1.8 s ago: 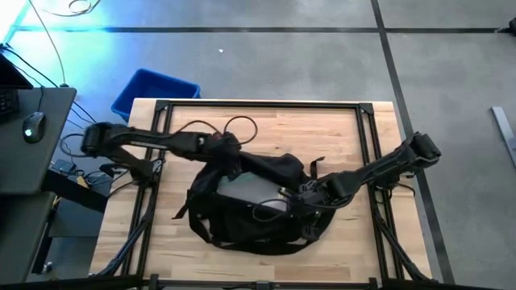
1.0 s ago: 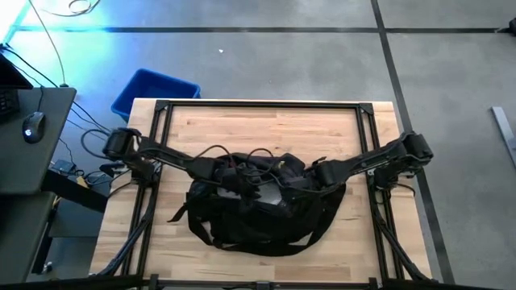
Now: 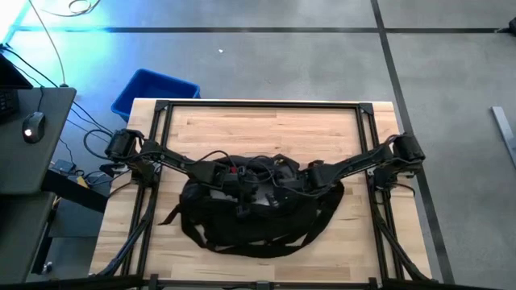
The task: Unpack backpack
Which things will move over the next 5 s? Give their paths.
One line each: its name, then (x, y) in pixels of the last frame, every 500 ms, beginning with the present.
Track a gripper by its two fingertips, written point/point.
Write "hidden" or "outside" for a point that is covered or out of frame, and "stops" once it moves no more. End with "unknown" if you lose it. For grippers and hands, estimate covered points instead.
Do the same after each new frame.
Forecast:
black TEAM 247 bag: (253, 202) (245, 204) (242, 205) (238, 209) (239, 202) stops
translucent zip pouch with teal trim: (245, 195) (238, 196) (236, 197) (232, 200) (234, 195) (237, 191) stops
robot's left gripper: (256, 194)/(256, 199) (255, 194)/(256, 199) (233, 199)/(233, 203) (217, 209)/(217, 209) (238, 200)/(238, 200) (231, 196)/(231, 196) (243, 209)/(243, 209) (253, 200)/(253, 200) (252, 198)/(252, 198) (253, 188)/(253, 188) (254, 185)/(254, 185)
robot's right gripper: (274, 197)/(280, 195) (266, 197)/(271, 194) (278, 197)/(283, 195) (271, 201)/(274, 199) (266, 197)/(269, 196) (253, 180)/(256, 179) (265, 188)/(267, 186) (257, 192)/(263, 185) (268, 183)/(273, 176) (265, 193)/(267, 187) (265, 194)/(265, 193)

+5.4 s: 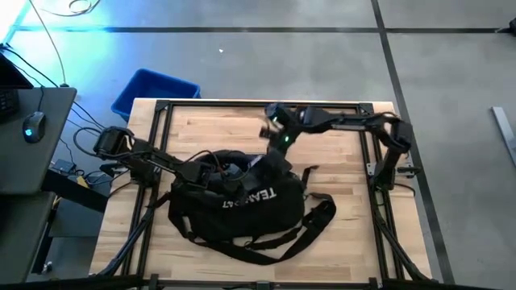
black power adapter with wrapped cable: (262, 168) (254, 155) (246, 142) (242, 144) (240, 154) (238, 154) (237, 149) (237, 135) (237, 126) stops
robot's left gripper: (246, 195)/(246, 195) (246, 198)/(247, 198) (242, 186)/(242, 186) (229, 200)/(229, 200) (212, 207)/(212, 207) (214, 210)/(214, 210) (212, 214)/(212, 214) (211, 215)/(211, 215) (207, 217)/(207, 217) (210, 211)/(210, 211) (221, 222)/(221, 222)
robot's right gripper: (261, 167)/(261, 166) (269, 117)/(270, 117) (252, 124)/(253, 125) (244, 125)/(249, 121) (247, 183)/(247, 173) (245, 170)/(247, 161) (236, 171)/(238, 167) (236, 149)/(236, 148) (228, 178)/(228, 176) (262, 225)/(262, 224) (279, 217)/(279, 216)

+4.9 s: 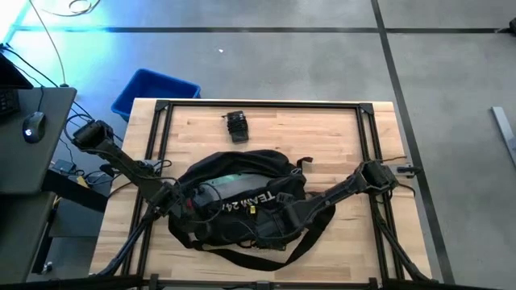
black TEAM 247 bag: (238, 200) (238, 200) (238, 200) (240, 200) (248, 200) (256, 201) (256, 201) (256, 201) (258, 200) (259, 201) (262, 210)
translucent zip pouch with teal trim: (235, 189) (235, 189) (235, 189) (238, 189) (245, 190) (252, 190) (252, 190) (252, 190) (253, 191) (254, 193) (255, 202)
robot's left gripper: (218, 219)/(218, 219) (224, 218)/(224, 218) (214, 213)/(214, 213) (191, 227)/(191, 227) (195, 240)/(195, 240) (220, 192)/(220, 193) (242, 178)/(244, 181) (243, 182)/(245, 186) (247, 179)/(250, 184) (252, 174)/(254, 180) (250, 193)/(251, 197)
robot's right gripper: (276, 222)/(277, 221) (290, 207)/(290, 207) (268, 201)/(268, 201) (243, 196)/(243, 196) (276, 200)/(276, 200) (273, 184)/(273, 184) (276, 198)/(280, 192) (281, 211)/(285, 203) (281, 213)/(285, 205) (273, 207)/(278, 199) (270, 203)/(275, 196)

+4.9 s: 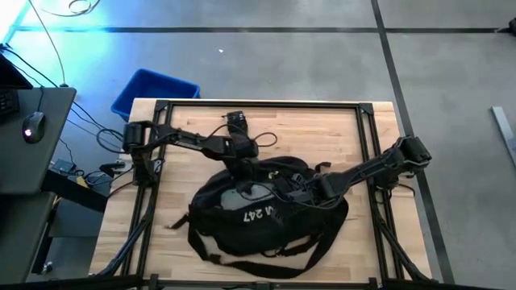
black TEAM 247 bag: (261, 209) (265, 217) (264, 217) (263, 217) (263, 217) (263, 217) (263, 220) (258, 222) (247, 220) (236, 217) (235, 217)
translucent zip pouch with teal trim: (255, 200) (257, 209) (255, 207) (253, 206) (252, 206) (252, 207) (250, 212) (252, 203) (265, 164) (277, 126) (306, 146)
robot's left gripper: (249, 190)/(251, 194) (250, 201)/(250, 201) (257, 199)/(257, 199) (257, 195)/(257, 195) (224, 211)/(224, 211) (217, 221)/(217, 221) (220, 220)/(220, 220) (219, 222)/(219, 222) (215, 226)/(215, 226) (229, 226)/(229, 226) (241, 216)/(241, 216)
robot's right gripper: (271, 203)/(276, 196) (269, 204)/(274, 196) (260, 209)/(264, 200) (256, 203)/(258, 193) (257, 191)/(258, 183) (256, 196)/(256, 189) (256, 206)/(256, 198) (232, 204)/(232, 204) (231, 149)/(231, 149) (289, 115)/(289, 115) (317, 134)/(317, 134)

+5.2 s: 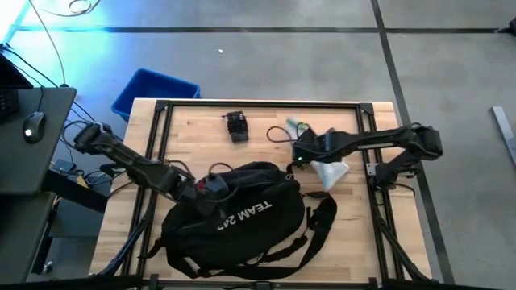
black TEAM 247 bag: (235, 217) (235, 217) (235, 217) (199, 201) (194, 195) (194, 193) (194, 188) stops
translucent zip pouch with teal trim: (317, 155) (308, 156) (305, 156) (304, 147) (302, 145) (302, 145) (302, 145) (302, 145) (300, 145) (295, 146) (289, 148)
robot's left gripper: (229, 208)/(229, 208) (215, 194)/(215, 194) (209, 200)/(209, 200) (226, 217)/(226, 217) (212, 186)/(212, 186) (186, 177)/(186, 177) (191, 173)/(191, 173) (216, 185)/(216, 185) (246, 205)/(246, 205) (254, 200)/(254, 200) (255, 209)/(255, 209)
robot's right gripper: (311, 146)/(311, 145) (288, 170)/(293, 162) (308, 233)/(309, 225) (248, 179)/(252, 174) (235, 162)/(238, 156) (250, 208)/(251, 200) (292, 213)/(294, 206) (330, 170)/(335, 166) (330, 173)/(334, 173) (294, 184)/(294, 184) (308, 146)/(310, 145)

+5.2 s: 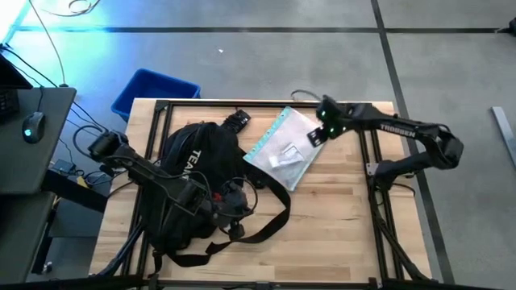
translucent zip pouch with teal trim: (287, 148) (287, 148) (287, 151) (288, 160) (298, 167) (298, 173) (288, 178) (293, 178) (299, 177) stops
robot's left gripper: (254, 212)/(254, 212) (256, 198)/(256, 198) (263, 172)/(263, 172) (267, 163)/(267, 163) (278, 176)/(278, 176) (274, 150)/(274, 150) (264, 170)/(264, 170) (252, 187)/(252, 187) (269, 177)/(269, 177) (269, 180)/(269, 180) (275, 173)/(275, 173)
robot's right gripper: (316, 137)/(320, 135) (323, 134)/(332, 133) (322, 137)/(328, 136) (326, 153)/(326, 153) (340, 169)/(340, 169) (333, 189)/(333, 189) (295, 215)/(295, 215) (273, 208)/(275, 205) (280, 206)/(285, 202) (301, 203)/(309, 200) (281, 207)/(287, 207)

